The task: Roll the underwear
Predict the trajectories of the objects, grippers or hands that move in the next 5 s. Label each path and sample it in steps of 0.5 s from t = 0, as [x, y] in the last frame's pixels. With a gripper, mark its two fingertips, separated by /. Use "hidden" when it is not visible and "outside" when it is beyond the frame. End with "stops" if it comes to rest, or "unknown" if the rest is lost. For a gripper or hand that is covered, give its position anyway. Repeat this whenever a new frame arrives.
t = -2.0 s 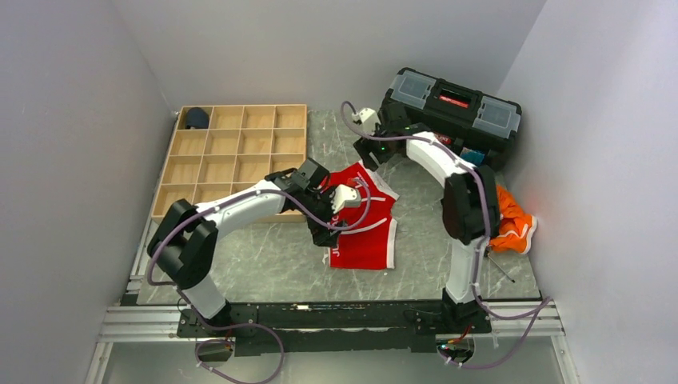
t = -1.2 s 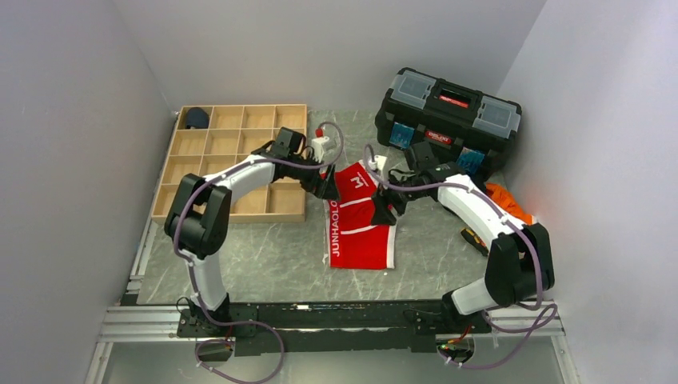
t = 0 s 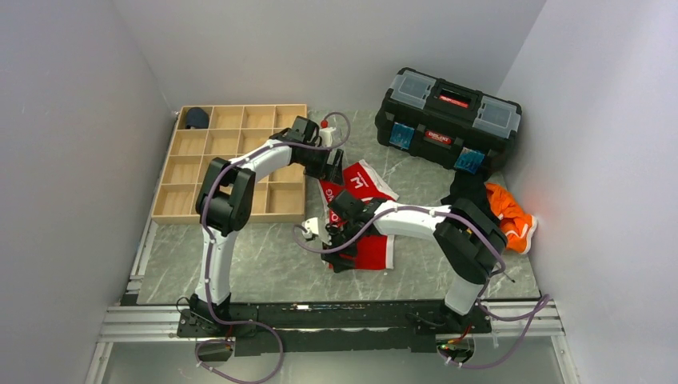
robot's left gripper: [326, 180]/[343, 184] [327, 179]/[344, 185] [326, 179]/[343, 185] [325, 178]/[341, 185] [327, 178]/[343, 188] [327, 176]/[343, 186] [322, 169]/[336, 185] [310, 187]/[323, 205] [301, 196]/[313, 217] [295, 216]/[304, 243] [333, 247]/[330, 273]
robot's right gripper: [334, 271]/[333, 254] [336, 280]/[333, 262] [338, 282]/[336, 267] [340, 285]/[336, 270] [343, 272]/[341, 249] [361, 256]/[362, 234] [388, 272]/[387, 259] [388, 272]/[388, 263] [389, 267]/[389, 266] [386, 260]/[386, 260] [386, 254]/[386, 254]

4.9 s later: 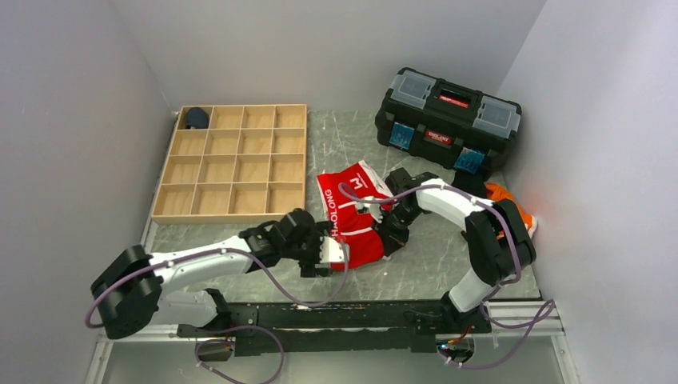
red underwear with white trim: [356, 214] [356, 214] [356, 214] [356, 214] [360, 223] [364, 227] [361, 220] [357, 214] stops
robot's left gripper: [328, 238]/[327, 268] [337, 252]/[334, 274] [337, 259]/[335, 269] [335, 269]/[335, 269] [340, 282]/[340, 282] [341, 285]/[341, 285] [329, 219]/[329, 219] [319, 204]/[319, 204] [315, 202]/[315, 202] [316, 200]/[321, 205] [311, 189]/[324, 201]
robot's right gripper: [385, 254]/[385, 254] [386, 256]/[386, 256] [386, 256]/[386, 256] [387, 256]/[387, 256] [398, 268]/[398, 268] [405, 262]/[405, 261] [392, 203]/[392, 202] [380, 186]/[381, 185] [378, 178]/[378, 176] [386, 190]/[390, 181] [386, 207]/[395, 192]

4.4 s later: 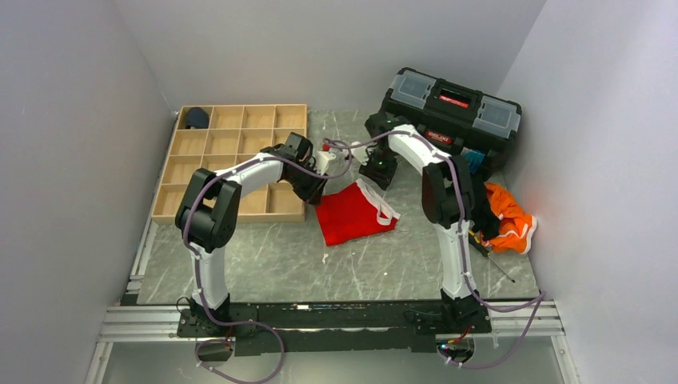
robot's left gripper: [316, 201]/[319, 204] [311, 190]/[324, 202] [324, 201]/[333, 209] [327, 209]/[336, 214] [327, 209]/[336, 214] [327, 209]/[336, 214] [328, 199]/[337, 208] [330, 214]/[336, 224] [333, 219]/[341, 226] [331, 219]/[339, 228] [326, 192]/[336, 203]
robot's right gripper: [384, 189]/[386, 183] [387, 201]/[397, 186] [377, 218]/[383, 208] [385, 216]/[385, 216] [400, 217]/[400, 217] [398, 222]/[404, 213] [389, 219]/[394, 211] [380, 228]/[384, 223] [383, 231]/[387, 226] [387, 227]/[392, 221] [387, 217]/[392, 210]

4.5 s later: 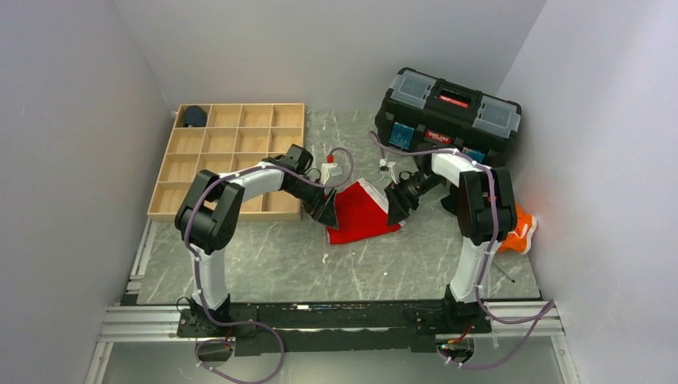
robot's left gripper: [331, 217]/[338, 227] [327, 191]/[336, 201] [325, 197]/[333, 204] stops
robot's right gripper: [388, 225]/[393, 218] [387, 217]/[392, 210] [387, 217]/[392, 210] [387, 219]/[392, 212] [388, 222]/[392, 215] [388, 222]/[392, 216] [378, 200]/[385, 194] [364, 193]/[373, 188] [367, 189]/[368, 188] [371, 187]/[371, 187] [374, 186]/[374, 186]

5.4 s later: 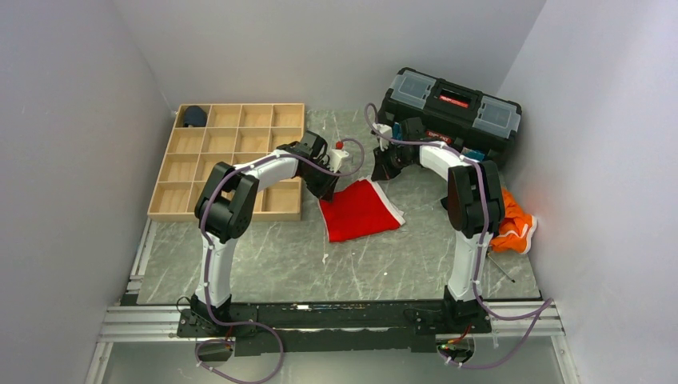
red underwear with white trim: [359, 211] [360, 215] [361, 218] [362, 221] [363, 225] [364, 228] [365, 232] [366, 235] [367, 239] [368, 242] [369, 246]
robot's left gripper: [330, 199]/[332, 201] [328, 199]/[330, 200] [326, 198]/[329, 201] [320, 193]/[330, 201] [319, 185]/[332, 196] [265, 172]/[281, 181] [234, 172]/[250, 176] [234, 175]/[251, 181] [305, 182]/[315, 195] [356, 209]/[365, 216] [354, 217]/[363, 226]
robot's right gripper: [372, 179]/[373, 178] [370, 182]/[373, 180] [367, 177]/[371, 175] [374, 179]/[380, 174] [373, 200]/[378, 194] [334, 216]/[337, 209] [322, 233]/[325, 225] [364, 259]/[364, 249] [404, 238]/[408, 225] [417, 203]/[427, 193] [415, 203]/[426, 194]

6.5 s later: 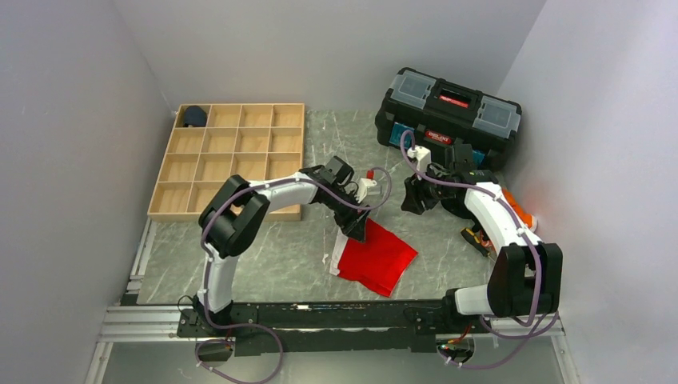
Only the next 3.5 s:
red underwear with white trim: [372, 256] [367, 255] [363, 254] [359, 253] [354, 252] stops
robot's left gripper: [359, 229]/[364, 241] [337, 227]/[345, 236] [327, 230]/[335, 243] [313, 192]/[326, 214] [288, 192]/[304, 216] [286, 199]/[299, 224] [281, 204]/[294, 228] [280, 203]/[293, 227]
robot's right gripper: [402, 207]/[411, 198] [403, 207]/[411, 198] [403, 213]/[411, 204] [402, 210]/[417, 190] [397, 222]/[413, 200] [384, 276]/[384, 251] [383, 281]/[381, 262] [383, 278]/[381, 266]

